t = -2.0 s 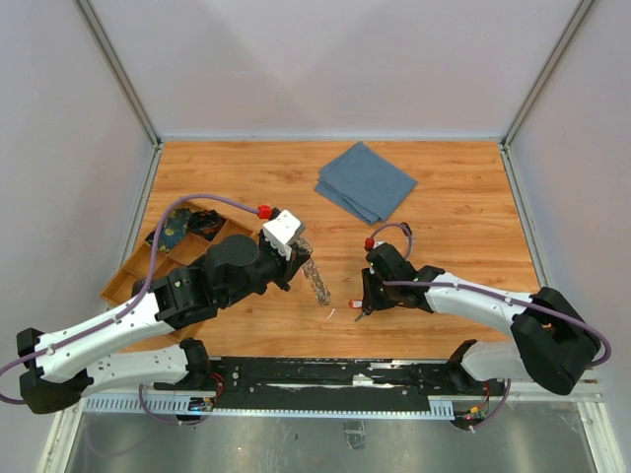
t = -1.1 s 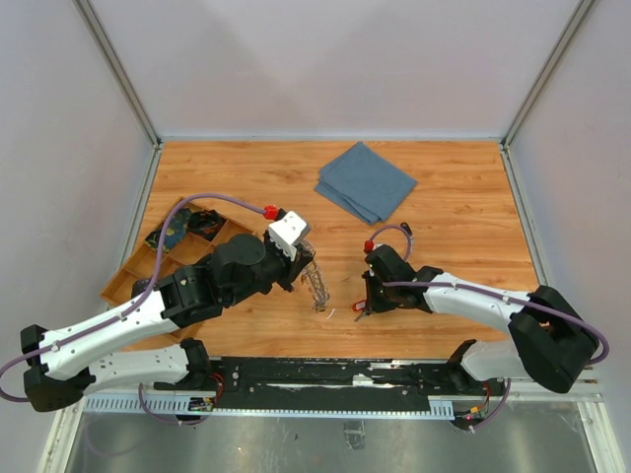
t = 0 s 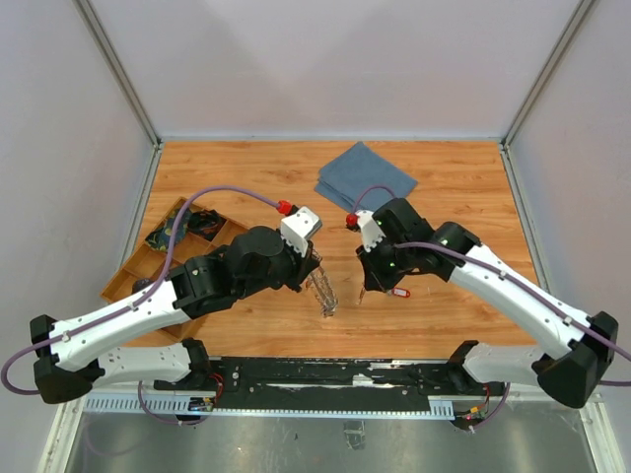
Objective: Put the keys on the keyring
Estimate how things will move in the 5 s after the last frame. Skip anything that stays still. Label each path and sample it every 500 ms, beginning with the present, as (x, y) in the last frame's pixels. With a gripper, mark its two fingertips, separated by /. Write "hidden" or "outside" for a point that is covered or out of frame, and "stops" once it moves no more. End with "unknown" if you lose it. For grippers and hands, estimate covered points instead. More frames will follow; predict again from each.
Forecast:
large metal keyring with clips: (320, 286) (326, 288) (325, 272) (341, 281) (347, 285) (349, 284) (340, 266) (342, 272) stops
key with red tag: (362, 293) (368, 290) (360, 273) (352, 262) (351, 258) (350, 255) (348, 259) (348, 259) (348, 259) (348, 259) (348, 264)
robot's left gripper: (318, 261)/(318, 261) (323, 264)/(323, 264) (323, 252)/(323, 252) (339, 251)/(339, 251) (339, 249)/(339, 249) (343, 252)/(343, 252) stops
robot's right gripper: (366, 288)/(367, 287) (373, 289)/(374, 288) (365, 269)/(365, 268) (357, 253)/(357, 253) (348, 258)/(349, 257) (350, 254)/(350, 253) (348, 256)/(348, 255) (349, 255)/(349, 254) (350, 252)/(351, 252) stops

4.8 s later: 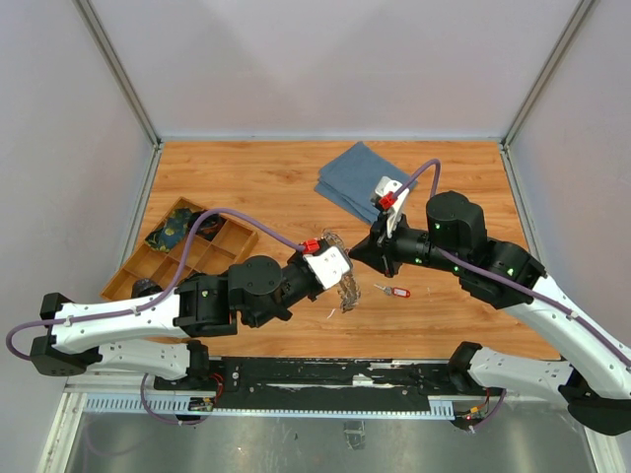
large metal keyring with clips: (342, 272) (340, 279) (336, 283) (333, 285) (334, 280) (335, 278) (332, 281) (332, 281) (334, 280) (334, 292) (336, 301)
key with red tag: (348, 260) (348, 273) (345, 271) (342, 270) (342, 270) (341, 268) (342, 268) (344, 270) (345, 273) (344, 284) (346, 295)
robot's left gripper: (344, 253)/(344, 253) (341, 260)/(341, 260) (339, 263)/(339, 263) (335, 262)/(335, 262) (335, 260)/(335, 260) (334, 258)/(334, 258) (334, 257)/(334, 257) (334, 258)/(334, 258) (335, 260)/(335, 260) (334, 269)/(334, 269) (339, 285)/(339, 285)
robot's right gripper: (350, 251)/(351, 250) (354, 251)/(355, 249) (371, 253)/(376, 244) (349, 250)/(356, 241) (344, 249)/(348, 245) (340, 255)/(344, 251) (342, 255)/(343, 255) (341, 257)/(341, 257) (341, 259)/(342, 258) (370, 256)/(373, 244) (349, 276)/(349, 262)

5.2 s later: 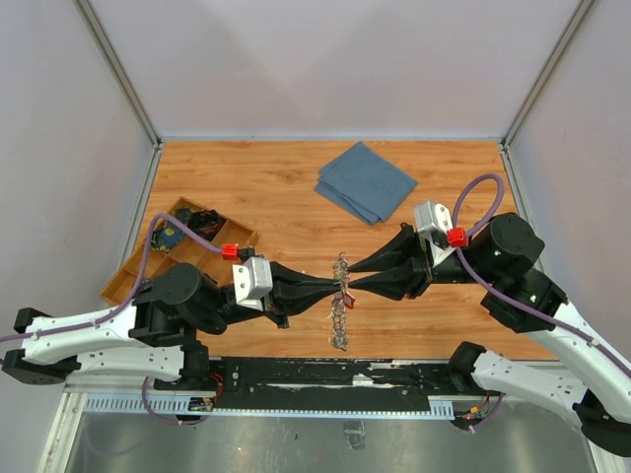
large metal keyring with clips: (339, 302) (341, 305) (343, 305) (346, 303) (353, 300) (353, 303) (357, 306) (357, 303) (349, 298) (343, 287) (341, 289)
key with red tag: (348, 298) (350, 297) (353, 296) (360, 292) (366, 292) (367, 296) (368, 300) (364, 298) (358, 287) (352, 278) (348, 276)
robot's left gripper: (340, 286)/(340, 286) (343, 287)/(343, 287) (344, 287)/(344, 287) (343, 282)/(344, 288) (348, 272)/(351, 283) (354, 276)/(358, 290) (358, 279)/(362, 289) (362, 288)/(362, 288) (353, 275)/(353, 275) (347, 268)/(347, 268) (341, 266)/(341, 266)
robot's right gripper: (349, 282)/(348, 269) (345, 285)/(343, 275) (344, 283)/(344, 282) (353, 279)/(353, 278) (361, 279)/(361, 278) (362, 286)/(362, 285) (363, 289)/(363, 288) (363, 288)/(363, 287) (370, 267)/(374, 253) (352, 264)/(359, 256) (350, 264)/(353, 261)

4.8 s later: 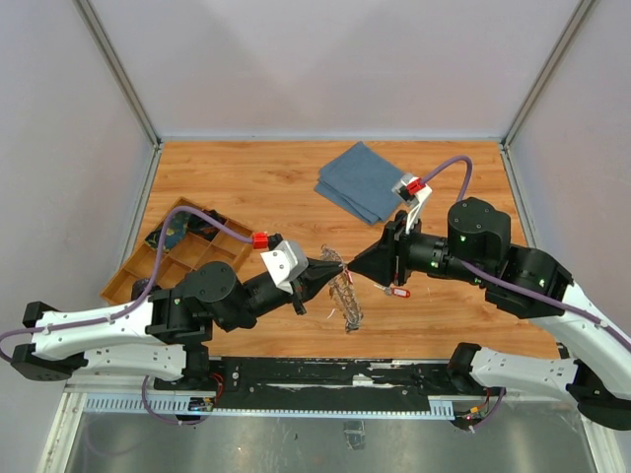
robot's right gripper: (349, 264)/(354, 259) (347, 265)/(348, 265) (347, 265)/(348, 265) (349, 268)/(349, 267) (365, 261)/(373, 251) (349, 275)/(354, 265) (347, 279)/(350, 273) (352, 275)/(352, 274) (349, 276)/(350, 275) (343, 280)/(343, 279) (356, 277)/(359, 268)

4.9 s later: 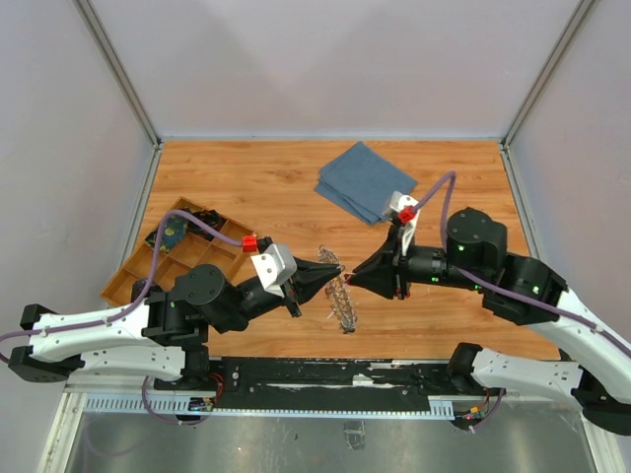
large metal keyring with clips: (338, 290) (339, 302) (340, 306) (341, 308) (344, 309) (349, 310) (353, 307) (360, 304) (365, 309) (369, 315) (370, 318)
key with red tag: (348, 279) (351, 293) (353, 300) (353, 304) (352, 304) (352, 304) (349, 303) (357, 303) (369, 306) (377, 312) (378, 315)
robot's left gripper: (341, 268)/(341, 268) (346, 281)/(346, 281) (349, 289)/(349, 289) (349, 291)/(349, 291) (349, 291)/(349, 291) (349, 291)/(349, 291) (348, 287)/(350, 295) (341, 281)/(344, 292) (350, 291)/(355, 307) (365, 298)/(369, 311) (369, 295)/(373, 306)
robot's right gripper: (350, 279)/(353, 273) (372, 273)/(378, 253) (357, 287)/(358, 276) (349, 290)/(349, 283) (348, 292)/(348, 285) (348, 292)/(348, 290) (355, 287)/(355, 286) (365, 290)/(365, 289) (371, 296)/(370, 295) (376, 303)/(376, 302) (376, 307)/(376, 306)

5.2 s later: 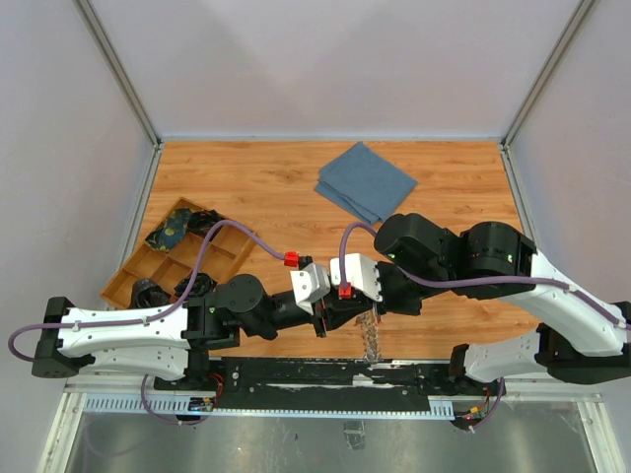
large metal keyring with clips: (370, 319) (370, 319) (372, 320) (365, 318) (355, 304) (350, 298) (352, 297) (354, 298) (351, 302) stops
key with red tag: (378, 315) (379, 316) (381, 315) (373, 313) (363, 295) (359, 288) (360, 287) (358, 288) (358, 290) stops
robot's left gripper: (371, 297)/(373, 304) (373, 300)/(376, 309) (377, 307)/(377, 307) (370, 304)/(370, 304) (358, 287)/(358, 287) (354, 278)/(354, 278) stops
robot's right gripper: (376, 308)/(376, 307) (378, 307)/(378, 306) (380, 308)/(380, 307) (391, 300)/(392, 287) (393, 282)/(402, 274) (367, 274)/(374, 271) (364, 273)/(369, 271) (359, 277)/(362, 276) (360, 278)/(360, 278) (356, 284)/(360, 282) (363, 279)/(371, 270)

